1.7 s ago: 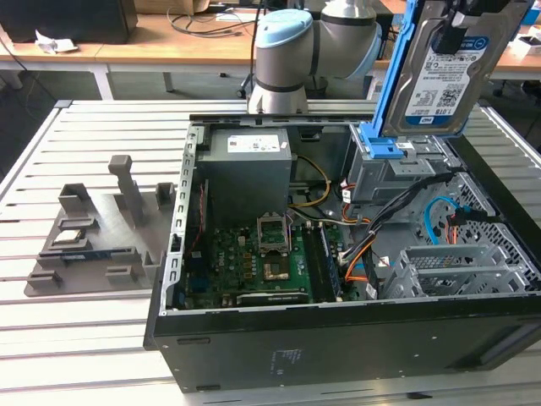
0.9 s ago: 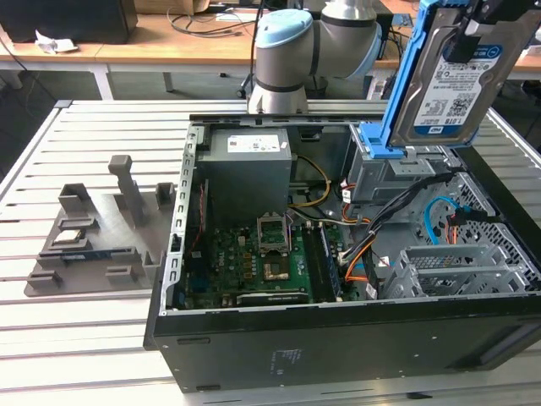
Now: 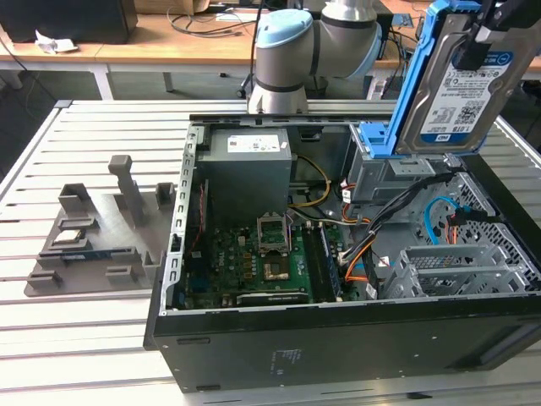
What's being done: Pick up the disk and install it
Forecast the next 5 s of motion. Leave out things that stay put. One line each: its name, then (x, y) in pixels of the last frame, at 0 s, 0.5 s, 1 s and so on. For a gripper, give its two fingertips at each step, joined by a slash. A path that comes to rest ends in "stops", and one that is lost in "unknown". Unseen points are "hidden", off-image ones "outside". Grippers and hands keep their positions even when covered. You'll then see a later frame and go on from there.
hard disk in blue caddy: (462, 81) (469, 88) (477, 97) (485, 107) (492, 115) (500, 124) (509, 133) (517, 142) (526, 151) (524, 154) (522, 157)
black robot gripper: (467, 68)/(461, 53) (476, 75)/(469, 61) (486, 83)/(479, 68) (496, 92)/(489, 77) (506, 100)/(498, 84) (515, 109)/(507, 93) (524, 119)/(518, 102) (532, 128)/(528, 111) (539, 138)/(538, 120) (539, 142)/(537, 124) (539, 146)/(536, 128)

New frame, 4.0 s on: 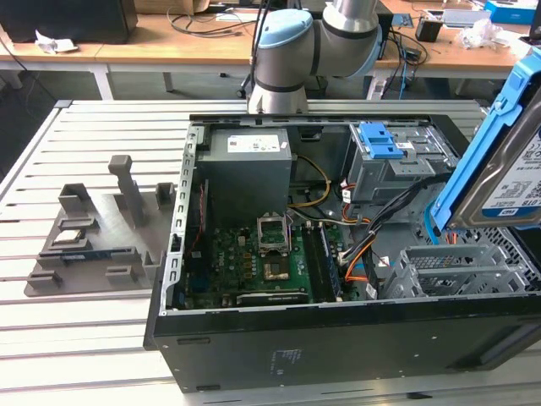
hard disk in blue caddy: (526, 151) (524, 154) (522, 157) (521, 160) (518, 164) (515, 171) (511, 177) (507, 183) (503, 189) (499, 194) (496, 199)
black robot gripper: (539, 138)/(538, 120) (539, 142)/(537, 124) (539, 146)/(536, 128) (539, 150)/(534, 132) (539, 155)/(532, 137) (537, 162)/(527, 144) (533, 168)/(523, 150) (528, 174)/(519, 157) (524, 180)/(516, 163) (520, 186)/(511, 169) (515, 192)/(507, 175)

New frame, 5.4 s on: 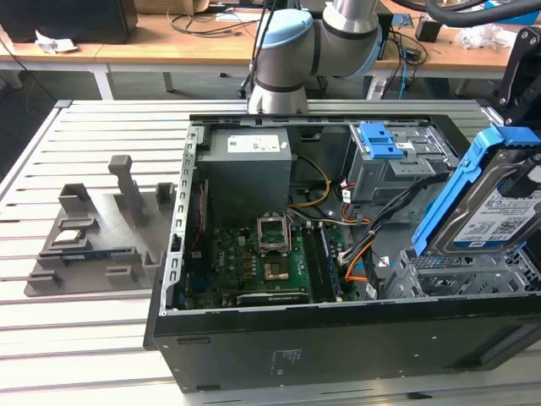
hard disk in blue caddy: (493, 203) (488, 208) (485, 212) (484, 214) (484, 214) (483, 215) (481, 216) (480, 218) (478, 220) (476, 223) (473, 227)
black robot gripper: (511, 196)/(504, 180) (507, 202)/(500, 186) (504, 206)/(497, 190) (503, 208)/(495, 193) (503, 208)/(495, 193) (502, 209)/(494, 194) (500, 210)/(492, 195) (497, 212)/(490, 197) (495, 214)/(488, 199) (492, 217)/(485, 202) (487, 223)/(481, 208)

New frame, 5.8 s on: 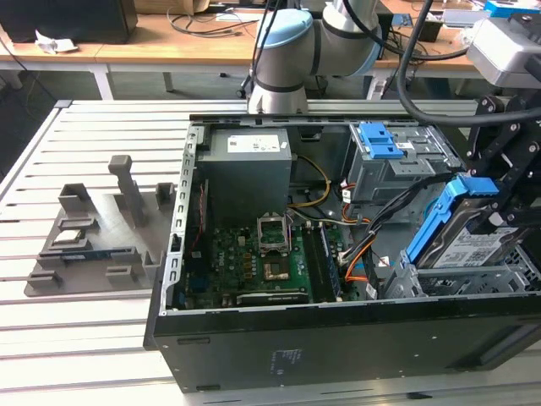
hard disk in blue caddy: (467, 234) (465, 238) (462, 241) (461, 244) (461, 244) (450, 261) (439, 278) stops
black robot gripper: (479, 233)/(473, 217) (476, 236)/(470, 222) (473, 240)/(467, 226) (471, 244)/(465, 229) (471, 244)/(465, 229) (470, 241)/(461, 226) (469, 237)/(457, 223) (467, 235)/(458, 224) (468, 236)/(458, 224) (471, 242)/(456, 222) (476, 232)/(461, 211)

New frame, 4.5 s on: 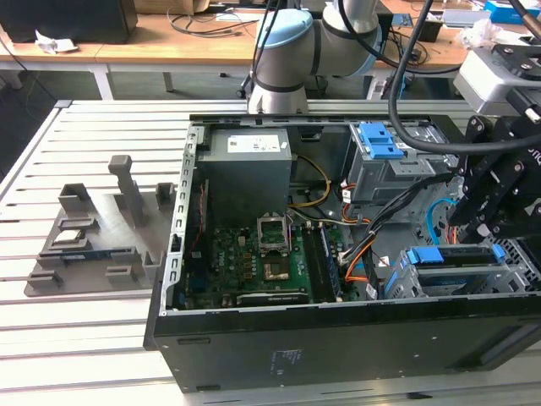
black power cable connector: hidden hidden (477, 217) (477, 217) (477, 217) (477, 217) (477, 217) (477, 217) (476, 217) (477, 221) (478, 228)
black robot gripper: (471, 242)/(456, 222) (476, 232)/(461, 211) (481, 224)/(467, 202) (486, 219)/(471, 197) (489, 217)/(474, 196) (487, 220)/(473, 201) (484, 225)/(472, 207) (483, 226)/(471, 208) (482, 224)/(473, 211) (482, 225)/(475, 217) (484, 233)/(477, 224)

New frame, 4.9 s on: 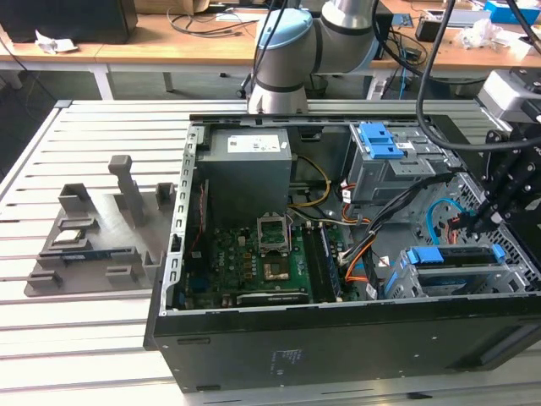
black power cable connector: (478, 226) (478, 236) (477, 243) (475, 246) stops
black robot gripper: (484, 231)/(477, 222) (484, 241)/(477, 232) (483, 248)/(476, 240) (480, 250)/(473, 243) (479, 251)/(472, 243) (479, 251)/(472, 243) (481, 252)/(472, 240) (483, 252)/(473, 237) (485, 252)/(473, 235) (487, 242)/(478, 227) (490, 228)/(484, 218)

